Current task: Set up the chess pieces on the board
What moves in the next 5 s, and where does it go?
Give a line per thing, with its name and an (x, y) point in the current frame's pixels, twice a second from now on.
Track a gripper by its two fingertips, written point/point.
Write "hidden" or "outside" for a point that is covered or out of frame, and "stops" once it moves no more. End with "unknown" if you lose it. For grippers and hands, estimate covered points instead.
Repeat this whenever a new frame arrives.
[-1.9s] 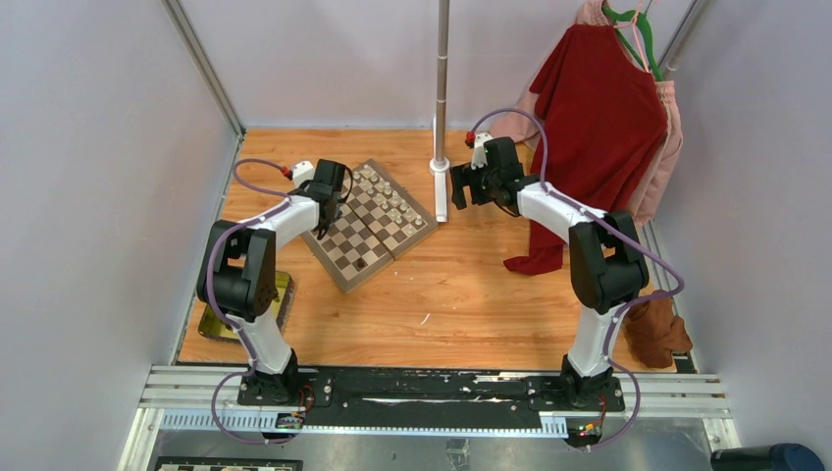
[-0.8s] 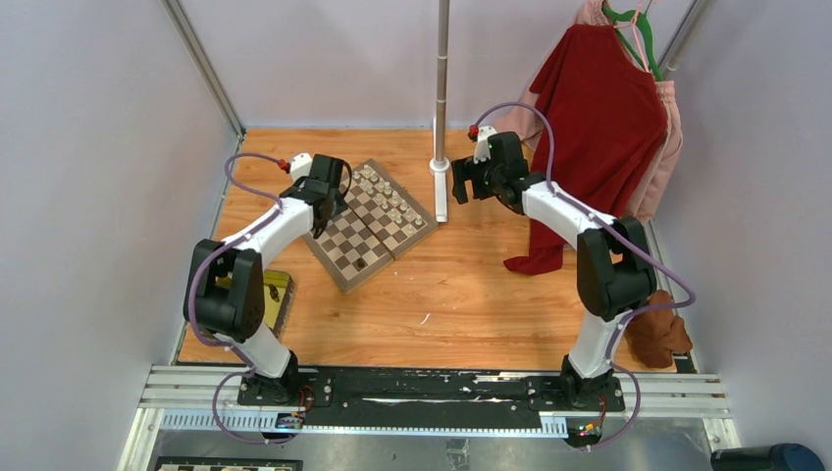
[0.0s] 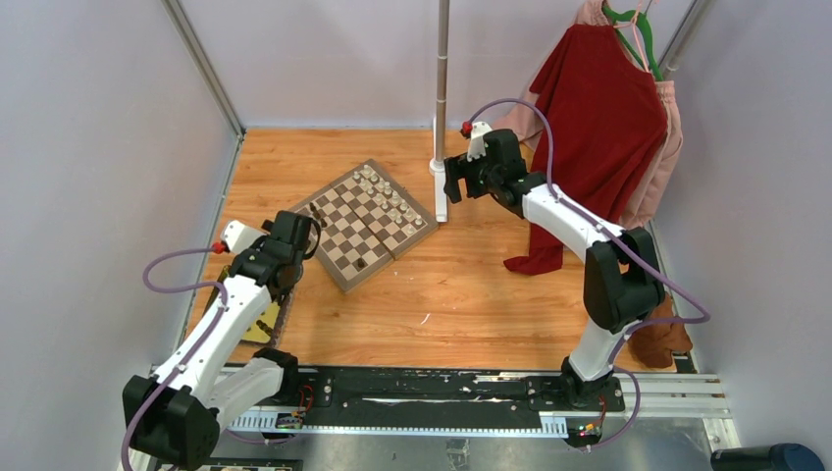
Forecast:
gold metal tin tray: (246, 307) (246, 307) (246, 307) (246, 307) (246, 307) (246, 307) (246, 306) (247, 306) (245, 295) (241, 280) (246, 254)
left gripper: (276, 298)/(290, 293) (277, 303)/(291, 298) (278, 296)/(292, 293) (279, 288)/(292, 288) (280, 284)/(293, 285) (281, 281)/(293, 282) (282, 280)/(292, 282) (283, 280)/(291, 281) (281, 274)/(289, 275) (281, 266)/(289, 267) (290, 257)/(298, 256)
right gripper: (454, 202)/(449, 161) (454, 204)/(449, 163) (453, 205)/(449, 164) (453, 206)/(449, 165) (452, 207)/(449, 165) (452, 207)/(449, 165) (452, 207)/(449, 165) (452, 207)/(449, 165) (453, 203)/(449, 162) (455, 197)/(450, 155) (463, 190)/(459, 147)

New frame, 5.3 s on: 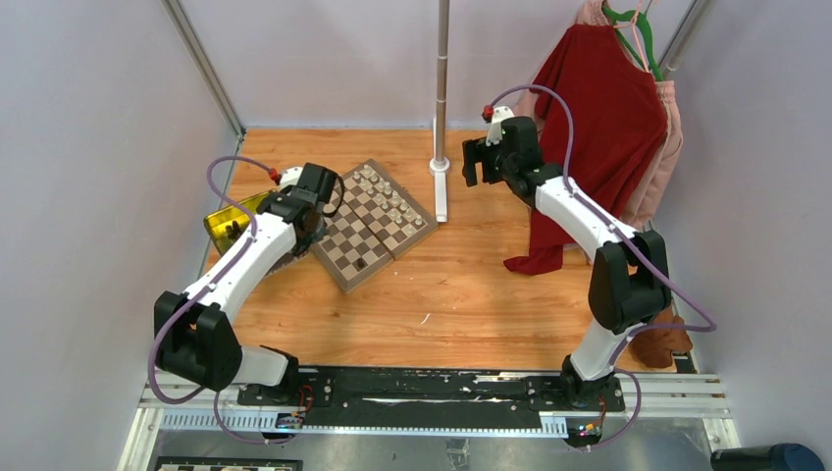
gold metal tin tray: (255, 233) (292, 209) (359, 207) (420, 224) (456, 251) (467, 259) stops
left gripper: (299, 251)/(307, 248) (334, 246)/(341, 243) (387, 258)/(395, 256) (441, 285)/(449, 283) (470, 310)/(477, 309) (479, 314)/(487, 313) (474, 319)/(482, 318) (472, 310)/(481, 307) (475, 305)/(495, 286) (467, 279)/(487, 253) (446, 264)/(461, 249)
right gripper: (471, 185)/(468, 143) (492, 178)/(491, 135) (507, 169)/(507, 126) (518, 164)/(519, 119) (522, 163)/(523, 119) (524, 166)/(525, 121) (523, 169)/(524, 125) stops

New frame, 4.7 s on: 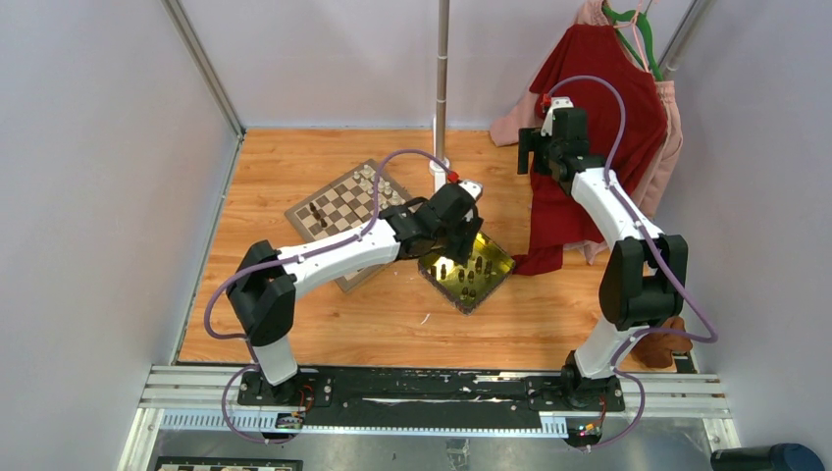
left gripper: (460, 263)/(477, 238) (439, 265)/(453, 254) (432, 267)/(444, 262) (431, 269)/(441, 266) (432, 268)/(439, 267) (432, 266)/(438, 265) (432, 260)/(439, 259) (432, 253)/(439, 252) (408, 234)/(415, 233) (346, 215)/(354, 214) (310, 217)/(318, 216)

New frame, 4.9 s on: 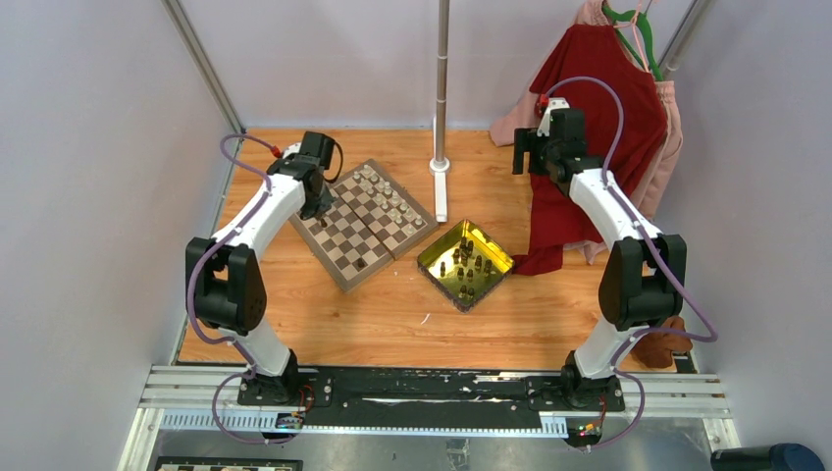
left gripper: (311, 217)/(318, 216) (307, 218)/(315, 217) (304, 219)/(312, 217) (303, 219)/(311, 217) (302, 219)/(312, 215) (298, 220)/(314, 211) (304, 214)/(321, 196) (318, 201)/(331, 169) (372, 199)/(368, 155) (418, 233)/(426, 188) (435, 251)/(448, 213)

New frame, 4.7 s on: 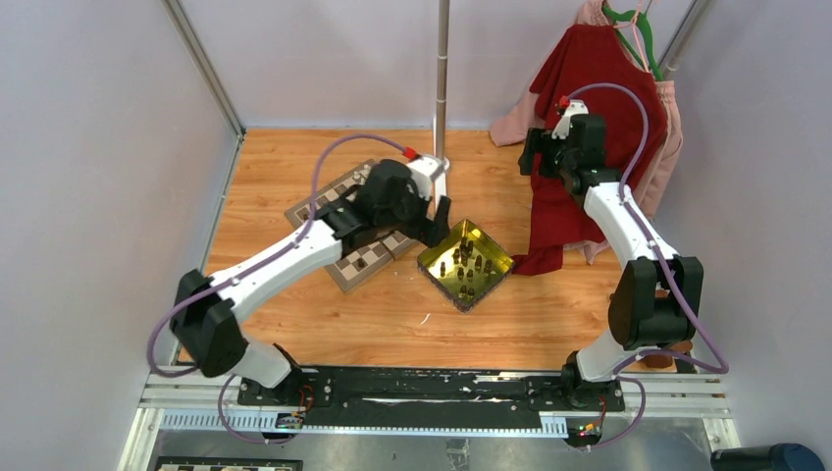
dark chess piece: (443, 271) (443, 271) (443, 271) (443, 271) (443, 271) (443, 270) (443, 263) (442, 252) hidden hidden hidden
left gripper: (433, 245)/(446, 199) (435, 254)/(449, 220) (438, 264)/(452, 241) (441, 274)/(455, 262) (441, 273)/(452, 265) (441, 268)/(449, 265) (440, 262)/(448, 259) (407, 237)/(415, 234) (318, 197)/(325, 194) (308, 204)/(316, 201) (298, 211)/(306, 207)

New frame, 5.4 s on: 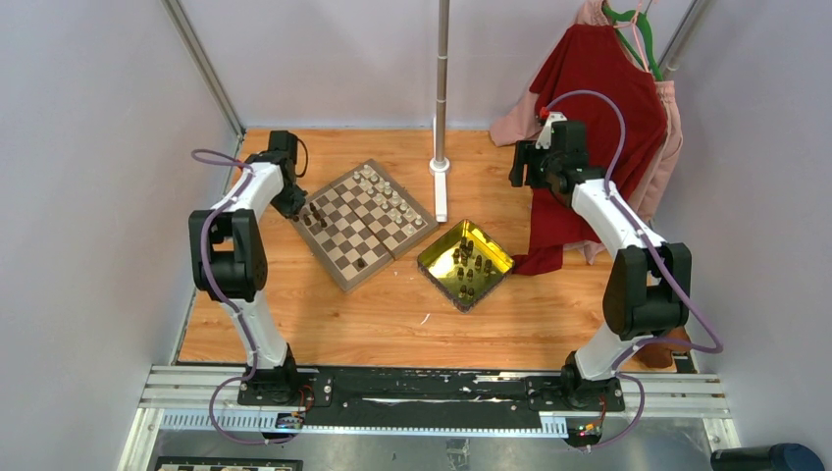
left gripper: (291, 216)/(299, 212) (294, 214)/(302, 210) (296, 212)/(304, 208) (295, 213)/(305, 207) (290, 215)/(309, 202) (345, 222)/(365, 198) (404, 229)/(424, 194) (446, 247)/(469, 209) (456, 259)/(480, 227) (453, 247)/(477, 209) (393, 237)/(397, 188)
right gripper: (515, 186)/(520, 143) (514, 185)/(518, 142) (512, 185)/(516, 142) (512, 185)/(515, 142) (511, 185)/(515, 142) (511, 186)/(514, 142) (511, 188)/(513, 143) (512, 189)/(513, 144) (511, 194)/(511, 150) (494, 207)/(489, 162) (466, 235)/(454, 194)

